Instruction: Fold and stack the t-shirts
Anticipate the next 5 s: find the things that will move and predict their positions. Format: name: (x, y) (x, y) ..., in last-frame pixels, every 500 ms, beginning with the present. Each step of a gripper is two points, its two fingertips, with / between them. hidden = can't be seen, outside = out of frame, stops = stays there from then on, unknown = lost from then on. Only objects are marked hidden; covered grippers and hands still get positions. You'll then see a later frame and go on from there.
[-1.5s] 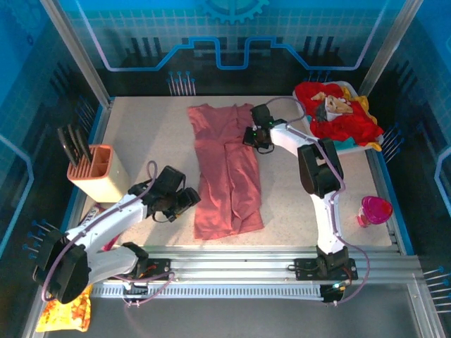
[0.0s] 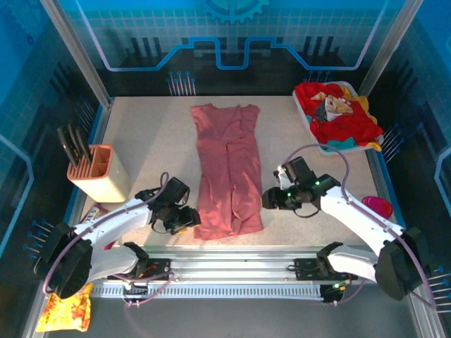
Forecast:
robot's left gripper: (186, 230)/(197, 225) (189, 235)/(199, 231) (191, 236)/(199, 232) (193, 235)/(200, 232) (194, 235)/(200, 232) (202, 233)/(202, 233) (206, 231)/(206, 230) (204, 230)/(211, 227) (202, 235)/(210, 232) (203, 235)/(210, 232) (208, 233)/(214, 230)
robot's right gripper: (264, 204)/(275, 205) (263, 223)/(272, 223) (260, 224)/(269, 224) (257, 227)/(265, 227) (257, 228)/(259, 228) (261, 231)/(262, 231) (265, 231)/(266, 231) (263, 226)/(263, 226) stops

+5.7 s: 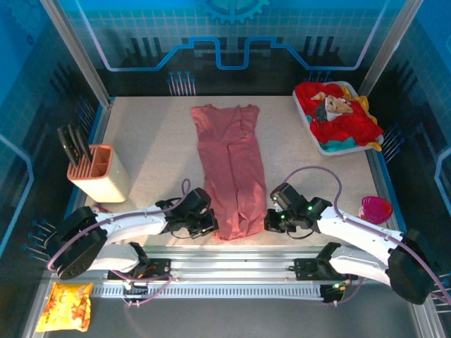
dusty pink t-shirt: (232, 170) (229, 157) (229, 152) (229, 149) stops
robot's left gripper: (216, 229)/(217, 229) (212, 205)/(213, 205) (215, 178)/(215, 177) (213, 166)/(213, 166) (211, 160)/(211, 159) (212, 155)/(212, 155) (205, 156)/(215, 148) (202, 146)/(214, 136) (222, 163)/(230, 157) (217, 147)/(223, 140) (211, 142)/(218, 134)
robot's right gripper: (266, 227)/(266, 227) (260, 201)/(260, 201) (253, 177)/(253, 177) (251, 160)/(251, 160) (247, 152)/(247, 152) (251, 149)/(251, 149) (244, 147)/(251, 149) (238, 132)/(257, 135) (235, 154)/(249, 160) (234, 161)/(247, 170) (233, 159)/(246, 168)

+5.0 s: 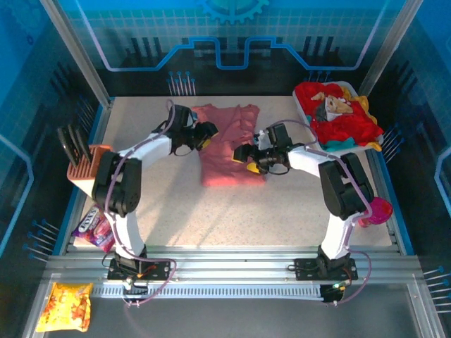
dusty pink t-shirt: (229, 146) (229, 147) (229, 147) (229, 147) (229, 147) (229, 147) (229, 147) (229, 147) (228, 147) (229, 146) (230, 160)
robot's left gripper: (211, 141)/(218, 134) (221, 173)/(228, 165) (212, 177)/(219, 168) (201, 173)/(211, 163) (198, 191)/(207, 184) (200, 191)/(209, 184) (202, 190)/(208, 184) (203, 189)/(209, 184) (206, 186)/(208, 184) (211, 180)/(211, 180) (205, 198)/(205, 198)
robot's right gripper: (233, 160)/(247, 168) (226, 168)/(240, 178) (234, 165)/(247, 176) (247, 155)/(263, 162) (260, 174)/(269, 178) (259, 178)/(267, 181) (258, 180)/(266, 183) (258, 180)/(264, 182) (255, 180)/(258, 182) (257, 179)/(258, 180) (259, 195)/(259, 195)

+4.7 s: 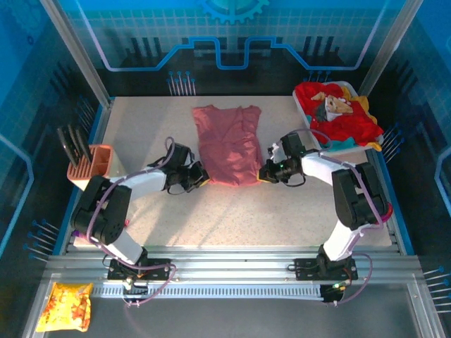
dusty pink t-shirt: (229, 146) (230, 168) (228, 184) (229, 177) (228, 169) (228, 163) (228, 162) (228, 160) (228, 159) (227, 157) (227, 155)
robot's left gripper: (208, 180)/(208, 180) (203, 210)/(203, 210) (195, 224)/(195, 224) (200, 204)/(200, 204) (199, 183)/(199, 183) (205, 160)/(205, 160) (204, 158)/(204, 158) (206, 145)/(206, 145) (206, 142)/(206, 142) (205, 140)/(205, 140) (197, 136)/(207, 127)
robot's right gripper: (258, 179)/(259, 179) (260, 206)/(260, 206) (262, 220)/(263, 220) (259, 208)/(259, 208) (257, 181)/(258, 182) (253, 165)/(253, 165) (253, 165)/(254, 165) (252, 152)/(253, 152) (252, 148)/(252, 149) (248, 143)/(249, 144) (242, 135)/(258, 143)

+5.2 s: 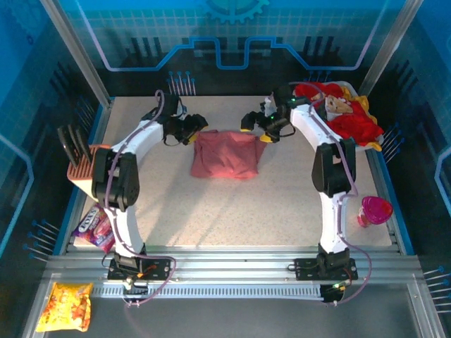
dusty pink t-shirt: (227, 155) (227, 155) (231, 154) (235, 153) (237, 152) (238, 153) (245, 151) (249, 150) stops
robot's left gripper: (197, 137)/(206, 128) (215, 147)/(221, 136) (217, 151)/(222, 141) (199, 146)/(204, 135) (209, 118)/(213, 108) (226, 135)/(229, 126) (221, 132)/(225, 124) (222, 127)/(226, 118) (236, 144)/(241, 136) (233, 150)/(240, 141) (219, 119)/(234, 113)
robot's right gripper: (242, 131)/(259, 140) (221, 133)/(234, 148) (219, 139)/(228, 155) (239, 135)/(246, 152) (237, 117)/(243, 134) (234, 119)/(240, 136) (251, 117)/(255, 134) (254, 114)/(257, 131) (251, 144)/(255, 162) (253, 140)/(258, 157) (258, 131)/(267, 146)

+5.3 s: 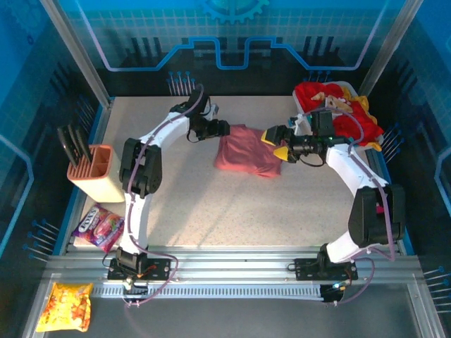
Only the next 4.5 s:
dusty pink t-shirt: (249, 151) (249, 151) (249, 151) (249, 151) (249, 151) (246, 151) (231, 149) (207, 144) (183, 139) (183, 139)
robot's left gripper: (213, 137)/(227, 134) (215, 141)/(227, 139) (220, 147)/(232, 145) (220, 148)/(230, 146) (225, 148)/(229, 148) (225, 148)/(226, 147) (202, 144)/(202, 144) (171, 138)/(171, 138) (155, 134)/(161, 135) (148, 128)/(167, 127)
robot's right gripper: (263, 140)/(273, 153) (266, 153)/(278, 165) (268, 155)/(280, 167) (268, 155)/(280, 168) (270, 155)/(282, 167) stops

